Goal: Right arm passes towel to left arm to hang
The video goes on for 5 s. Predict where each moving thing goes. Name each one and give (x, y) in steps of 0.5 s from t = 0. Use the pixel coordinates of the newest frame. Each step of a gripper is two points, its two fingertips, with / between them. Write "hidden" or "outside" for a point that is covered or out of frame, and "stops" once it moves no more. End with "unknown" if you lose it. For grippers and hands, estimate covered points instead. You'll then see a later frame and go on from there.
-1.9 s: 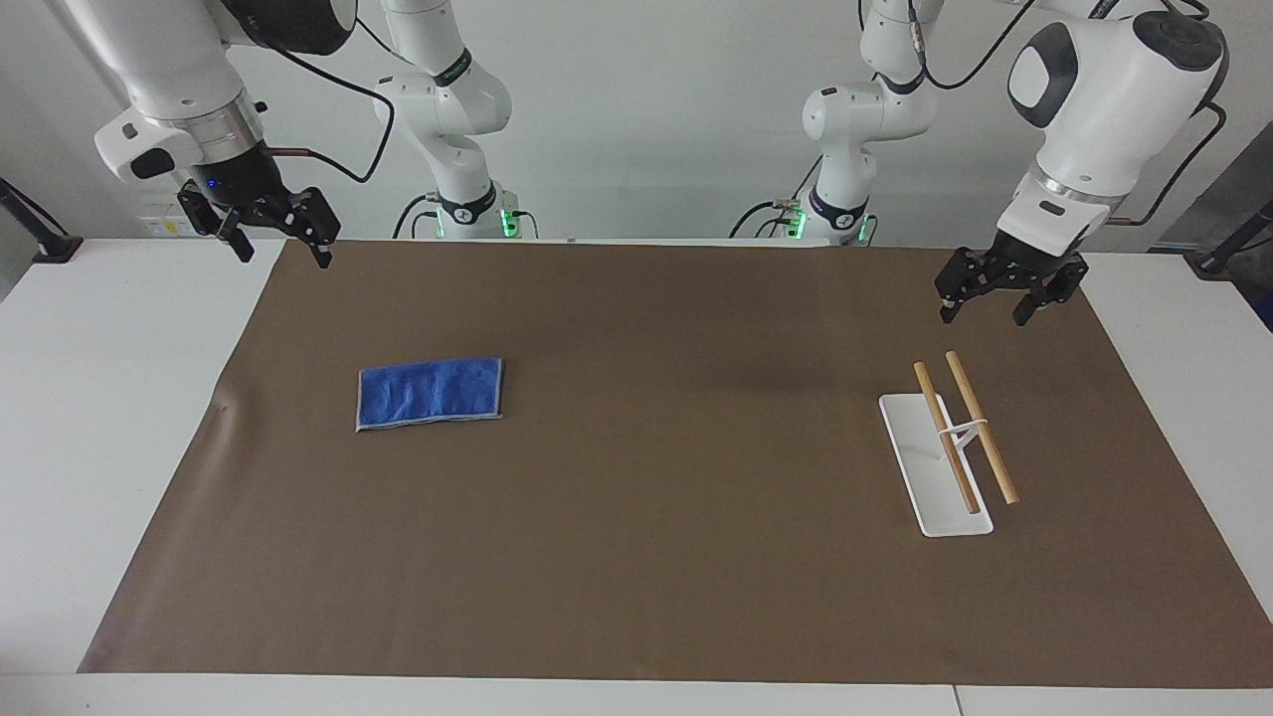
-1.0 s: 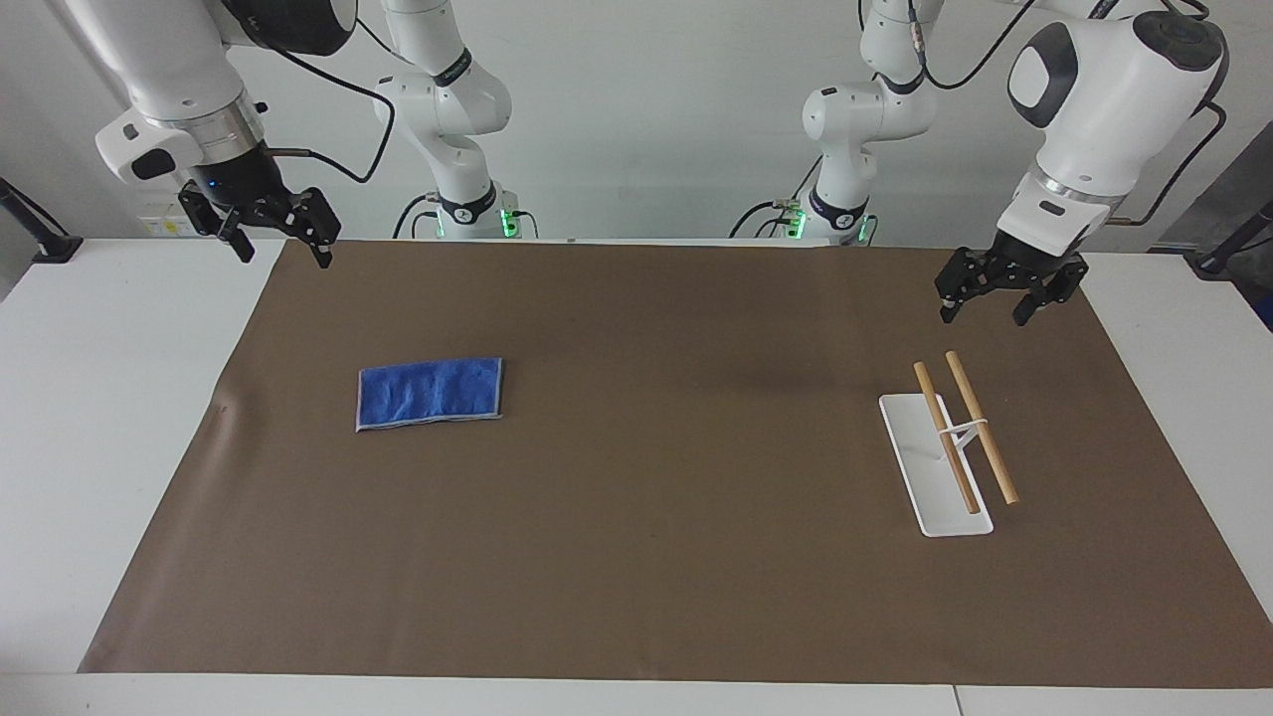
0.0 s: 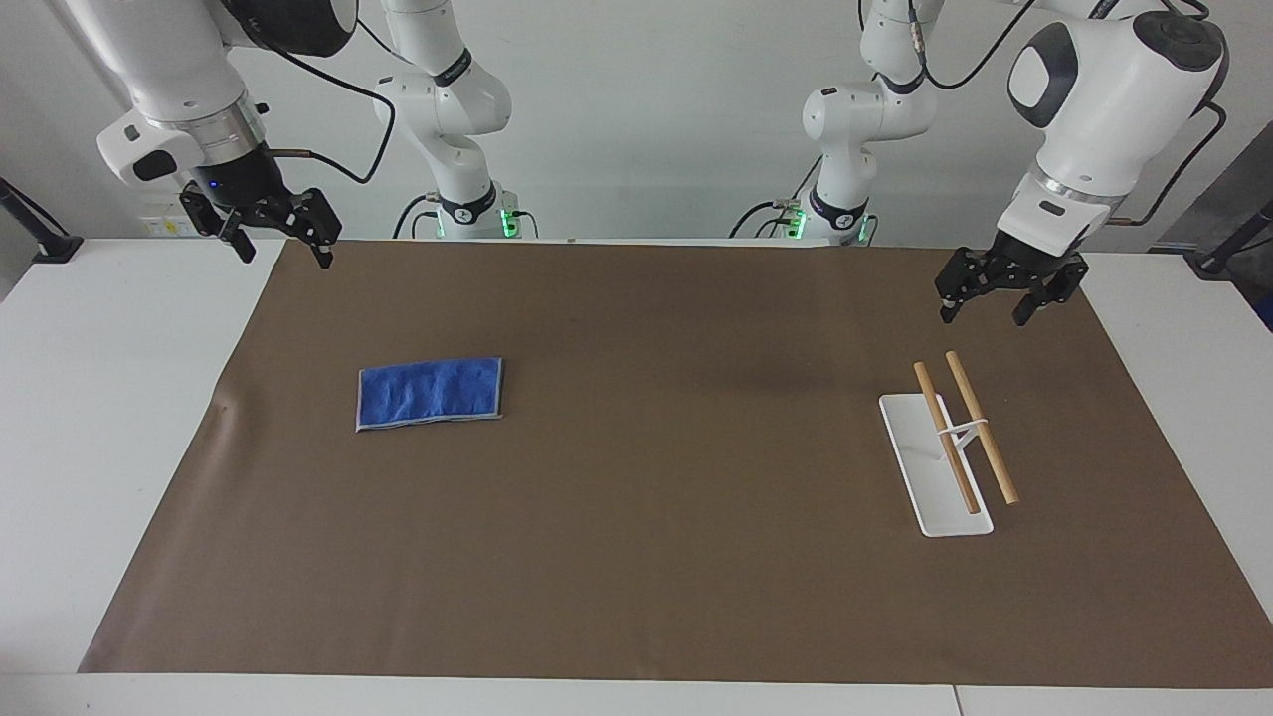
blue towel: (430, 392) (430, 392) (430, 392) (430, 392) (430, 392) (430, 392) (432, 400) (434, 400) (462, 394) (559, 381) (644, 383)
robot's right gripper: (251, 257)/(324, 263) (265, 265)/(338, 268) (319, 336)/(385, 331) (355, 382)/(413, 373) (375, 406)/(429, 399) (381, 406)/(431, 399) (398, 407)/(408, 406) (396, 396)/(398, 396) (443, 372)/(445, 372) (535, 364)/(536, 364) (619, 379)/(619, 380)

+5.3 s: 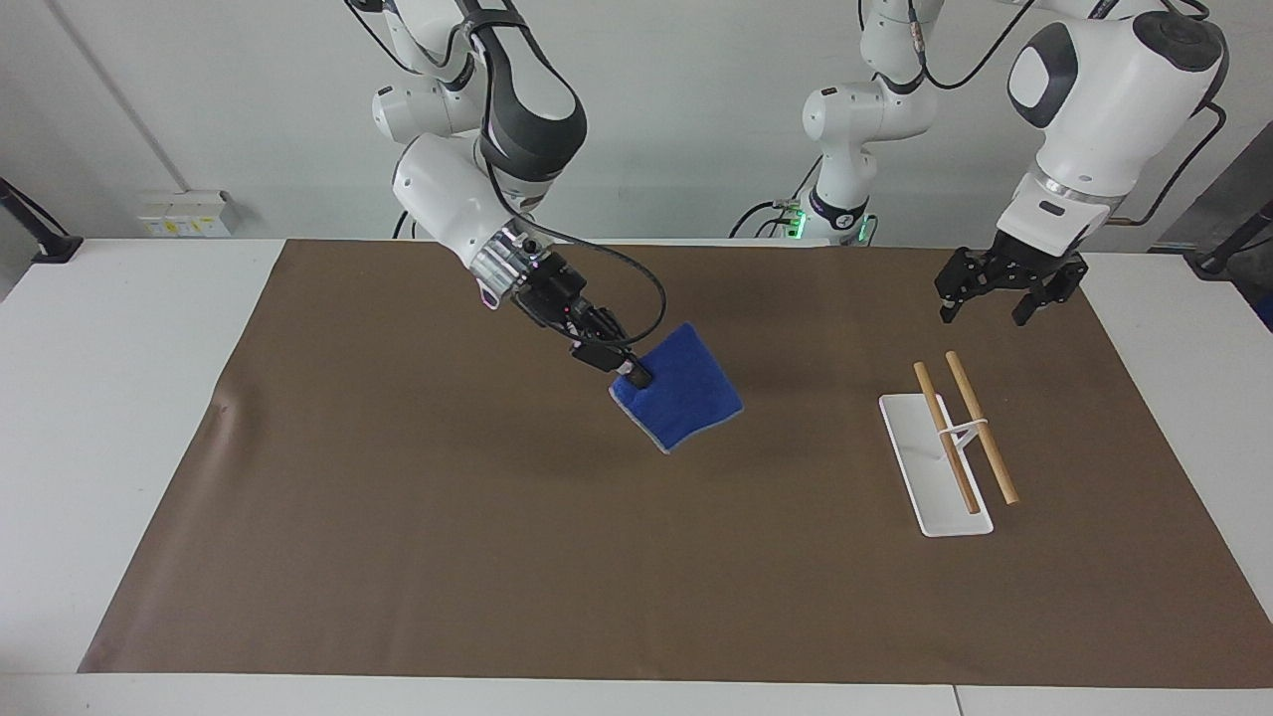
blue towel: (676, 390) (704, 388) (705, 388) (726, 376) (740, 370) (745, 367) (749, 367) (751, 372) (785, 404) (802, 412) (906, 425)
robot's left gripper: (950, 318)/(1018, 320) (952, 318)/(1018, 316) (944, 336)/(983, 314) (889, 368)/(888, 334) (842, 379)/(824, 347) (806, 398)/(787, 366) (799, 403)/(787, 380) (795, 396)/(794, 396) (796, 397)/(796, 396) (821, 405)/(822, 405) (931, 423)/(931, 423)
robot's right gripper: (649, 382)/(648, 383) (671, 384)/(670, 385) (674, 382)/(674, 383) (698, 370)/(697, 371) (708, 365)/(707, 366) (719, 359)/(718, 361) (719, 359)/(718, 361) (718, 360)/(717, 362) (700, 363)/(697, 375) (590, 416)/(620, 408) (529, 442)/(580, 424)

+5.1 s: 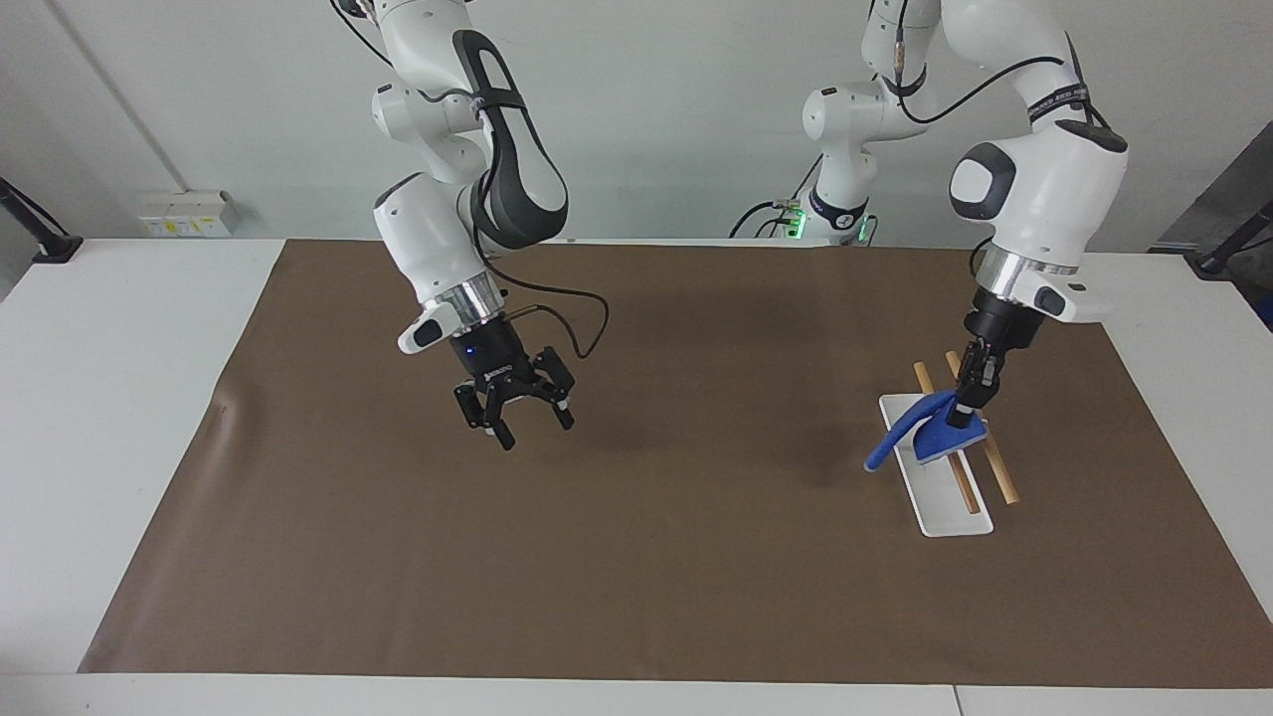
blue towel: (929, 428) (991, 422) (999, 423) (995, 429) (988, 434) (980, 437) (979, 438) (969, 444) stops
robot's left gripper: (955, 424)/(955, 424) (1047, 411)/(1047, 410) (1062, 409)/(1062, 408) (1062, 422)/(1062, 421) (1060, 443)/(1060, 442) (1030, 447)/(1030, 447) (1038, 450)/(1038, 449) (1064, 457)/(1064, 443) (1072, 462)/(1071, 437) (1050, 434)/(1065, 409) (1012, 371)/(1041, 350)
robot's right gripper: (515, 446)/(569, 427) (441, 453)/(503, 432) (395, 435)/(463, 419) (363, 375)/(435, 372) (313, 304)/(386, 310) (262, 252)/(332, 265) (258, 246)/(326, 258) (260, 244)/(328, 256) stops

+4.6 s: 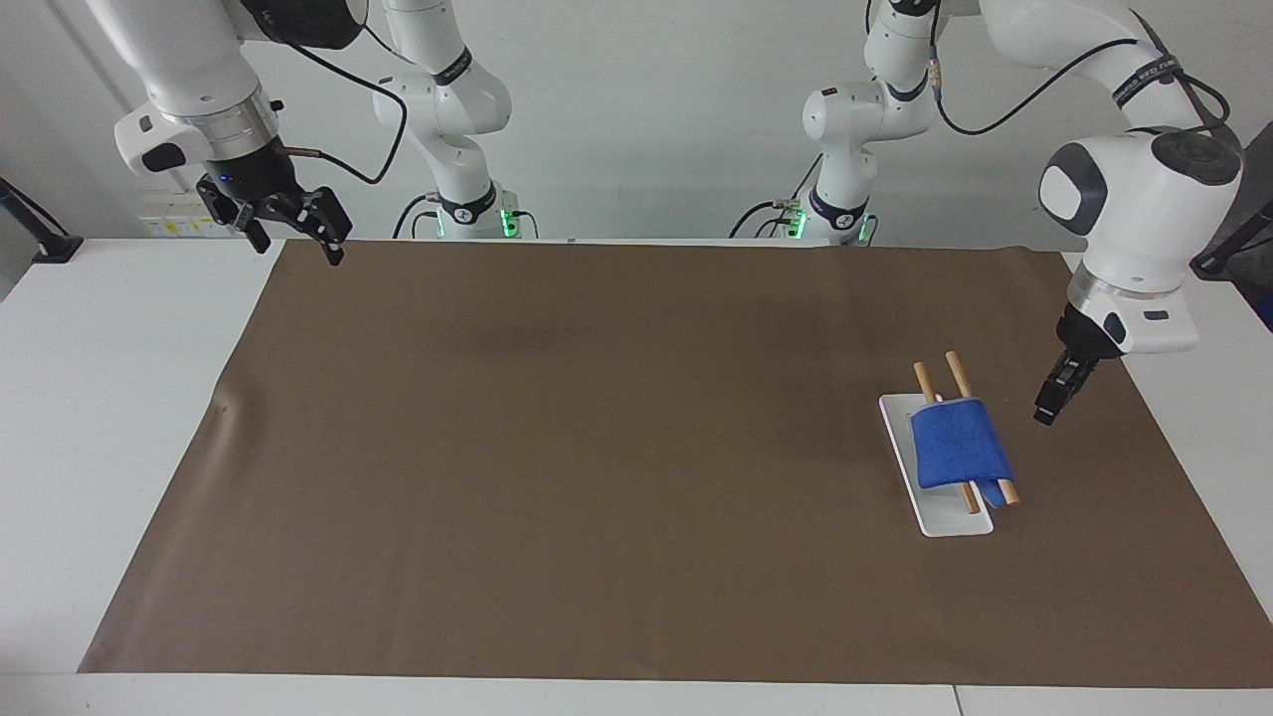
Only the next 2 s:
robot's left gripper: (1047, 418)/(1066, 393) (999, 352)/(1032, 332) (990, 296)/(1038, 281) (996, 280)/(1067, 276) (1007, 299)/(1080, 295)

